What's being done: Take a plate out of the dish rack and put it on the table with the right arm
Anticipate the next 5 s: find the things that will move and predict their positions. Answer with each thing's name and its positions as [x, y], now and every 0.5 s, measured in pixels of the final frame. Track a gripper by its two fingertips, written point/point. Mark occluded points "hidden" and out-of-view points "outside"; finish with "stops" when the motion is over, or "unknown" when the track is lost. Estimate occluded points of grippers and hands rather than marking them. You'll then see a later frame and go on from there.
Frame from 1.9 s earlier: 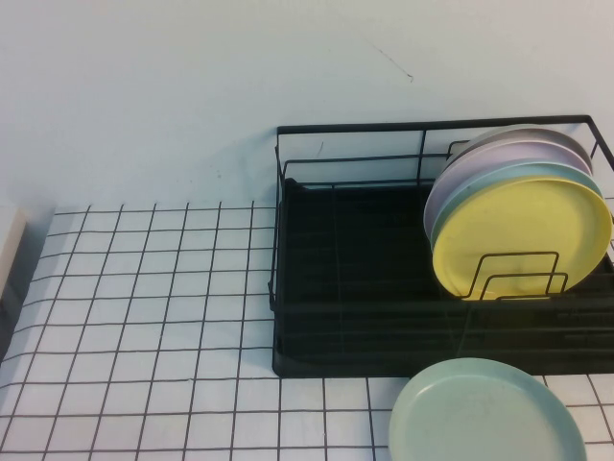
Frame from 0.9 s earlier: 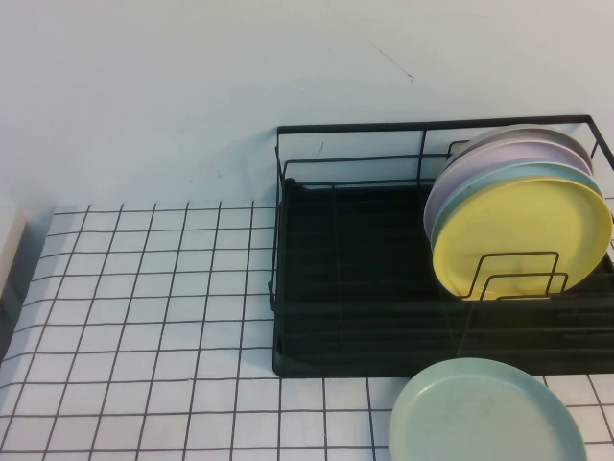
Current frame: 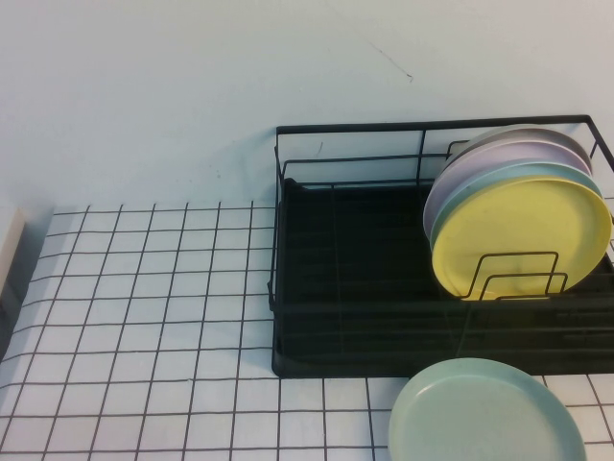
right gripper: outside outside outside outside outside outside outside outside [565, 166]/[558, 188] [557, 167]/[549, 197] [551, 168]/[542, 203]

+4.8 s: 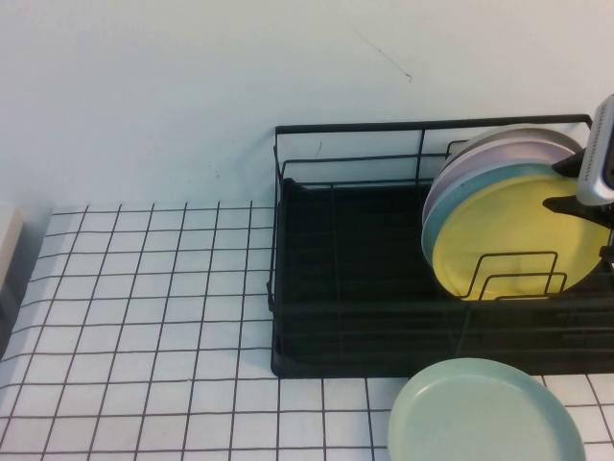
yellow plate: [522, 238] [519, 241] [521, 258] [531, 293] [535, 335] [513, 401] [494, 424] [487, 433] stops
right gripper: [552, 167]/[543, 203] [548, 176]/[541, 203] [557, 200]/[553, 213] [588, 237]/[584, 237] [605, 288]/[602, 279] [571, 401]/[567, 385] [555, 414]/[549, 397] outside outside outside outside

